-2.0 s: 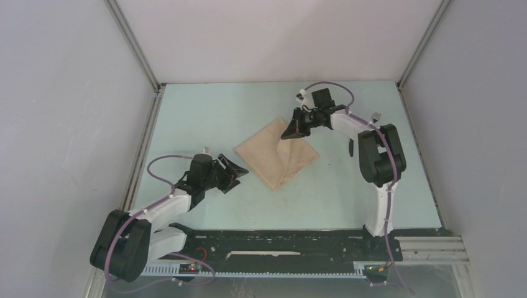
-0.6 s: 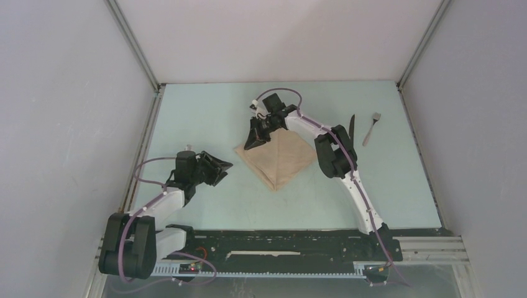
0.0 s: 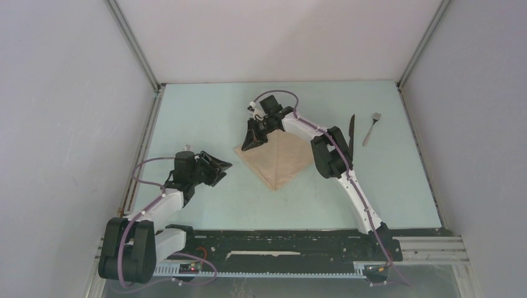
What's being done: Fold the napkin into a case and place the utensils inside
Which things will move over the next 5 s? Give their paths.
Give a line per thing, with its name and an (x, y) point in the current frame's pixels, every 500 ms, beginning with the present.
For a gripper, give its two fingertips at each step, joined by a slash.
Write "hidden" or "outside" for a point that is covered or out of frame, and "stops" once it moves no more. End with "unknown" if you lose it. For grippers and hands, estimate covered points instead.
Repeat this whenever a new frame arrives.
robot's left gripper: (226, 173)/(230, 164) (225, 175)/(230, 166) (225, 175)/(231, 166) (244, 142)/(246, 138) (246, 144)/(248, 141) (242, 149)/(244, 146) stops
robot's right gripper: (243, 150)/(243, 150) (241, 149)/(242, 149) (237, 148)/(240, 149) (261, 111)/(265, 115) (267, 118)/(271, 122) (267, 118)/(270, 122) (273, 110)/(280, 117) (247, 157)/(254, 163) (256, 178)/(262, 184) (261, 168)/(267, 173) (260, 171)/(267, 177)

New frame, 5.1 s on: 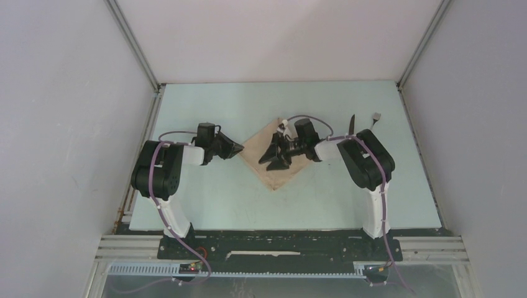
robot's left gripper: (241, 149)/(242, 147) (240, 149)/(241, 147) (240, 149)/(241, 147) (240, 149)/(241, 147) (238, 149)/(241, 145) (218, 138)/(226, 130) (198, 161)/(207, 152) (193, 163)/(202, 155) (193, 164)/(201, 155) (193, 165)/(202, 156) (213, 178)/(220, 165)
robot's right gripper: (260, 161)/(267, 168) (269, 145)/(275, 153) (269, 122)/(276, 129) (265, 129)/(271, 137) (276, 111)/(284, 118) (263, 166)/(271, 161) (266, 185)/(272, 179) (265, 188)/(270, 184) (265, 188)/(270, 183) (268, 188)/(270, 186) (269, 185)/(269, 185)

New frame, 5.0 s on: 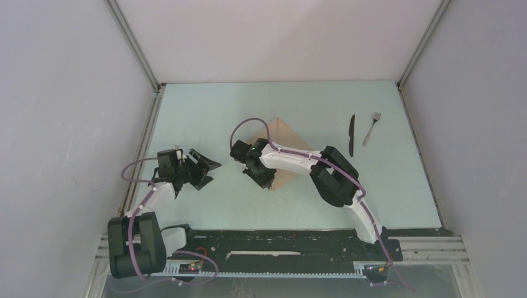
beige cloth napkin: (275, 154) (275, 154) (275, 154) (275, 154) (272, 155) (243, 169) (189, 194) (211, 184) (229, 175) stops
robot's left gripper: (212, 178)/(220, 165) (230, 173)/(236, 159) (236, 159)/(239, 151) (238, 155)/(239, 151) (238, 153)/(238, 152) (205, 149)/(205, 149) (189, 149)/(189, 149) (232, 143)/(232, 143) (226, 128)/(235, 120) (207, 157)/(219, 150) (207, 166)/(219, 159)
robot's right gripper: (270, 185)/(270, 185) (265, 183)/(265, 183) (266, 180)/(266, 180) (266, 180)/(266, 180) (266, 180)/(266, 180) (233, 195)/(233, 195) (223, 194)/(223, 194) (255, 178)/(255, 178) (269, 177)/(273, 177) (264, 181)/(271, 181) (269, 183)/(269, 183)

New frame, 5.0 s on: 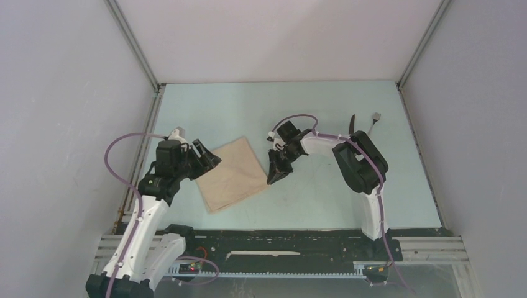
beige cloth napkin: (229, 175) (233, 174) (235, 174) (235, 174) (235, 174) (235, 174) (235, 174) (235, 173) (236, 171) (239, 169) (242, 168)
robot's left gripper: (207, 167)/(219, 159) (203, 172)/(214, 162) (177, 185)/(187, 168) (159, 192)/(165, 173) (156, 192)/(161, 172) (159, 193)/(163, 173) (158, 193)/(162, 173) (163, 195)/(167, 176) (187, 191)/(192, 173) (197, 184)/(200, 168) (202, 175)/(203, 171)
robot's right gripper: (269, 182)/(269, 182) (275, 179)/(275, 179) (258, 175)/(273, 169) (211, 203)/(223, 197) (213, 207)/(225, 200) (217, 210)/(228, 203) (220, 208)/(225, 204) (223, 204)/(223, 204) (230, 193)/(230, 193) (237, 193)/(237, 193) (241, 187)/(241, 187)

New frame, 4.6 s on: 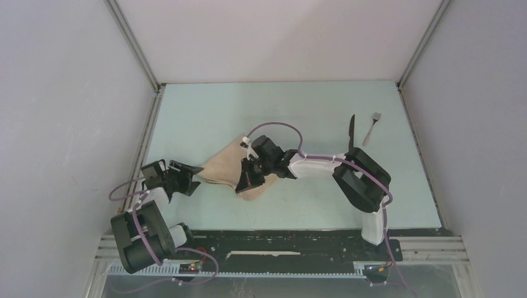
robot's left gripper: (199, 182)/(202, 169) (204, 172)/(204, 170) (218, 155)/(218, 155) (228, 153)/(228, 153) (230, 155)/(230, 154) (230, 155)/(230, 155) (231, 155)/(231, 154) (224, 143)/(230, 134) (226, 151)/(226, 151) stops
robot's right gripper: (238, 190)/(238, 190) (244, 185)/(244, 185) (252, 187)/(252, 187) (257, 184)/(257, 184) (258, 186)/(258, 186) (257, 178)/(269, 174) (233, 176)/(236, 176) (238, 178)/(240, 179) (240, 178)/(241, 178) (219, 166)/(224, 165) (225, 180)/(229, 180)

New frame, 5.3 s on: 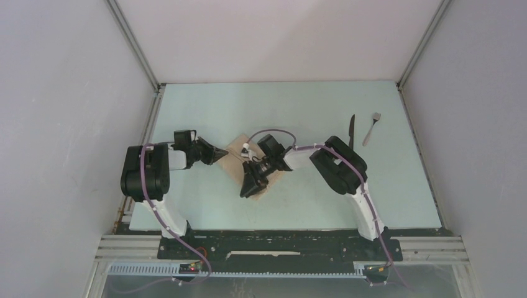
robot's left gripper: (226, 152)/(226, 152) (226, 152)/(228, 148) (233, 146)/(234, 145) (235, 149)/(235, 149) (234, 143)/(241, 134) (252, 166)/(264, 162) (258, 184)/(272, 182) (273, 185)/(286, 184) (270, 183)/(280, 182) (272, 183)/(272, 183) (266, 189)/(266, 189)
robot's right gripper: (241, 196)/(246, 196) (255, 201)/(260, 202) (253, 179)/(257, 181) (253, 179)/(257, 181) (277, 158)/(285, 161) (279, 166)/(284, 168) (273, 182)/(280, 186) (312, 168)/(320, 174) (310, 168)/(318, 174) (298, 168)/(307, 175) (264, 161)/(270, 169)

